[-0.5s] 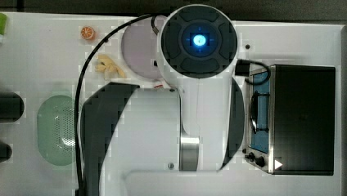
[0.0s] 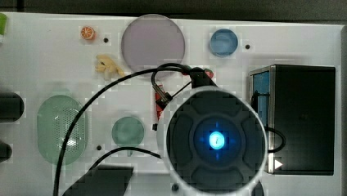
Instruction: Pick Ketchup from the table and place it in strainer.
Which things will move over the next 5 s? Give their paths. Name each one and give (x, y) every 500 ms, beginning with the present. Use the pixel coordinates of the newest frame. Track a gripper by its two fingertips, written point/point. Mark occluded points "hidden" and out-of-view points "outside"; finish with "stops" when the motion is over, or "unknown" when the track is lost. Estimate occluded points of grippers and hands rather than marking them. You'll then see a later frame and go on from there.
red ketchup bottle: (159, 107) hidden hidden (159, 107) (159, 107) (159, 107) (160, 107) (161, 108) (157, 110) (139, 106) (97, 125)
gripper: (198, 142)/(171, 110) (191, 115)/(165, 91) (187, 110)/(159, 105) (184, 115)/(158, 118) (181, 115)/(157, 118) (181, 116)/(159, 119) (175, 119)/(160, 121) (177, 122)/(161, 125) (182, 122)/(163, 124) (153, 116)/(132, 118) (106, 134)/(87, 136)

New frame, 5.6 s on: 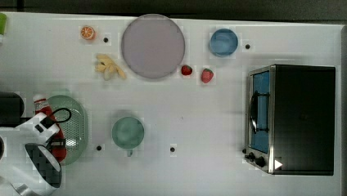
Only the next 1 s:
red ketchup bottle: (50, 130) (52, 131) (70, 129)
gripper: (59, 143)/(39, 143) (59, 147)/(35, 146) (69, 137)/(43, 135)

